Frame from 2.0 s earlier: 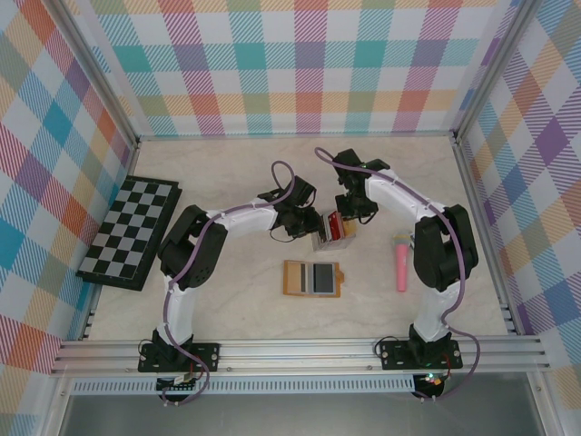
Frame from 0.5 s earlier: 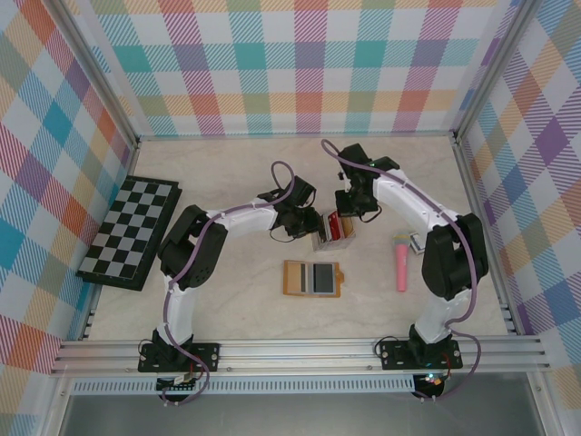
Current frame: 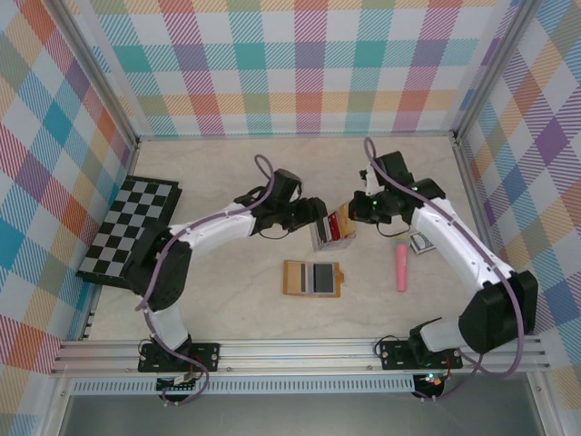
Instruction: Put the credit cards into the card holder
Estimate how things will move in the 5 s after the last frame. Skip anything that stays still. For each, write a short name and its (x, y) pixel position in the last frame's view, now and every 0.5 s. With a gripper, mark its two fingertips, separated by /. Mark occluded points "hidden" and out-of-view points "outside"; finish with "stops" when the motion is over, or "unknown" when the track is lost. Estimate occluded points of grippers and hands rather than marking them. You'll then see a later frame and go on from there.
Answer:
gold credit card: (345, 216) (339, 203) (335, 221) (331, 242) (330, 267) (341, 272) stops
robot's left gripper: (308, 221)/(323, 214) (329, 199)/(335, 190) (334, 192)/(334, 192) (329, 202)/(332, 195) (280, 261)/(296, 256) (276, 278)/(289, 275) (277, 278)/(286, 276) stops
robot's right gripper: (351, 213)/(351, 213) (346, 198)/(346, 198) (345, 196)/(346, 197) (344, 198)/(344, 198) (335, 264)/(335, 264) (340, 269)/(340, 269) stops

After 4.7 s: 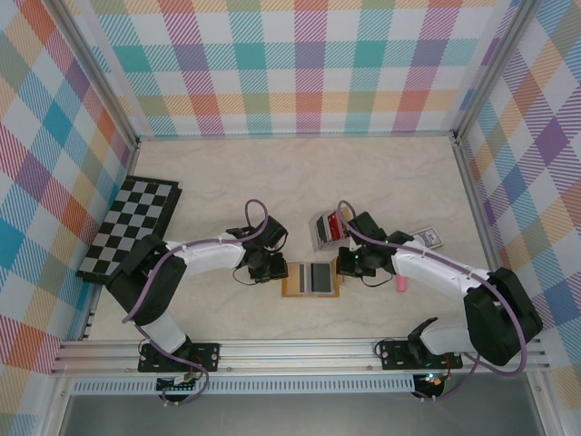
gold credit card: (340, 272) (341, 272) (337, 270) (329, 265) (322, 261) (314, 263) (314, 269) (315, 273) (314, 276) (310, 276) (308, 276)
robot's right gripper: (339, 269)/(339, 269) (341, 268)/(341, 268) (337, 270)/(337, 270) (334, 261)/(334, 261) (322, 261)/(323, 261) (316, 259)/(316, 260) (318, 264)/(318, 264) (317, 272)/(318, 272) (320, 274)/(320, 274) (316, 276)/(317, 276) (308, 273)/(309, 273)

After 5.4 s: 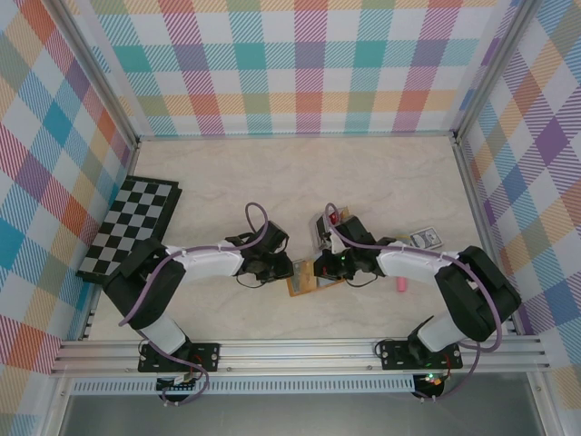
gold credit card: (308, 275) (306, 278) (304, 277) (303, 277) (302, 277) (301, 277) (298, 277) (295, 276) stops
robot's left gripper: (285, 275)/(290, 274) (286, 275)/(291, 273) (286, 274)/(291, 274) (286, 274)/(292, 273) (286, 274)/(292, 273) (286, 274)/(291, 273) (286, 274)/(291, 273) (280, 272)/(287, 270) (275, 256)/(289, 252) (293, 229)/(305, 225) (280, 234)/(291, 229)
robot's right gripper: (314, 273)/(314, 273) (312, 277)/(312, 277) (309, 273)/(309, 273) (305, 271)/(307, 272) (312, 269)/(318, 270) (307, 270)/(308, 270) (311, 269)/(316, 270) (305, 278)/(308, 278) (317, 243)/(328, 244) (328, 219)/(338, 219) (314, 221)/(327, 219)

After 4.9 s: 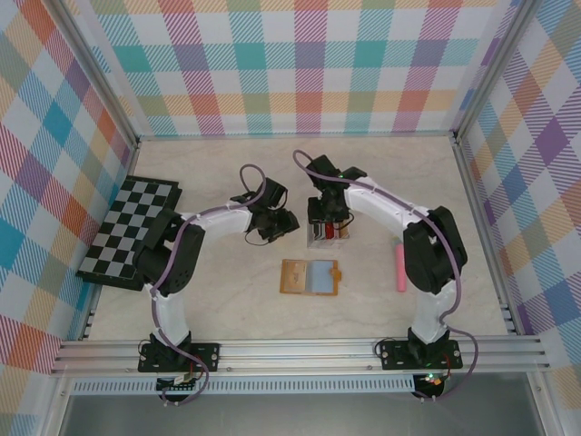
black credit card: (320, 229) (322, 228) (323, 228) (324, 227) (325, 227) (326, 227) (328, 226) (335, 226) stops
clear plastic box of cards: (328, 229) (330, 229) (332, 229) (333, 228) (334, 228) (335, 228) (337, 227) (344, 226) stops
robot's left gripper: (283, 233)/(294, 228) (279, 228)/(290, 222) (279, 229)/(289, 223) (279, 229)/(289, 223) (279, 229)/(289, 223) (279, 229)/(290, 223) (279, 230)/(289, 224) (278, 231)/(289, 225) (278, 231)/(289, 225) (279, 231)/(290, 225) (292, 223)/(301, 217)
robot's right gripper: (315, 219)/(327, 218) (316, 223)/(328, 220) (323, 221)/(329, 220) (325, 220)/(331, 218) (327, 218)/(333, 217) (323, 221)/(333, 218) (326, 222)/(335, 219) (334, 222)/(342, 219) (337, 221)/(347, 217) stops

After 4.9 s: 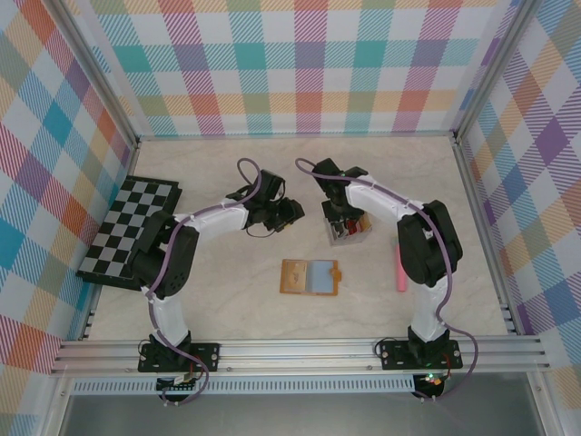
black credit card: (338, 226) (336, 226) (323, 232) (318, 234) (316, 235) (314, 234) (313, 231) (313, 219) (315, 215) (316, 218) (310, 214)
clear plastic box of cards: (348, 225) (347, 226) (332, 231) (326, 234) (323, 235) stops
robot's left gripper: (292, 222)/(301, 216) (290, 223)/(299, 218) (283, 226)/(292, 220) (283, 227)/(292, 220) (283, 227)/(292, 220) (283, 227)/(292, 220) (283, 227)/(292, 220) (282, 228)/(291, 221) (275, 228)/(284, 221) (290, 227)/(299, 218) (306, 219)/(309, 215)
robot's right gripper: (338, 219)/(347, 216) (331, 222)/(338, 220) (313, 231)/(321, 229) (309, 234)/(318, 231) (306, 233)/(315, 231) (307, 232)/(313, 231) (308, 230)/(311, 230) (316, 220)/(317, 220) (314, 218)/(314, 218) (323, 215)/(323, 215) (318, 210)/(318, 210)

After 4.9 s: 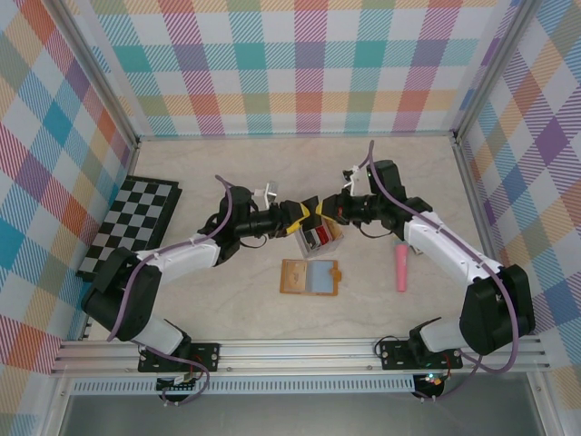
black credit card: (310, 213) (310, 218) (307, 266) (306, 269) (305, 273) (307, 273) (308, 273) (310, 273) stops
robot's left gripper: (305, 220)/(309, 214) (305, 220)/(305, 220) (302, 267)/(302, 267) (300, 273)/(300, 273) (301, 274)/(301, 274) (301, 275)/(301, 275) (307, 275)/(307, 275) (307, 275)/(308, 275) (307, 278)/(307, 278) stops
robot's right gripper: (318, 211)/(318, 211) (321, 218)/(325, 220) (327, 267)/(348, 270) (325, 271)/(341, 273) (327, 269)/(338, 271) stops

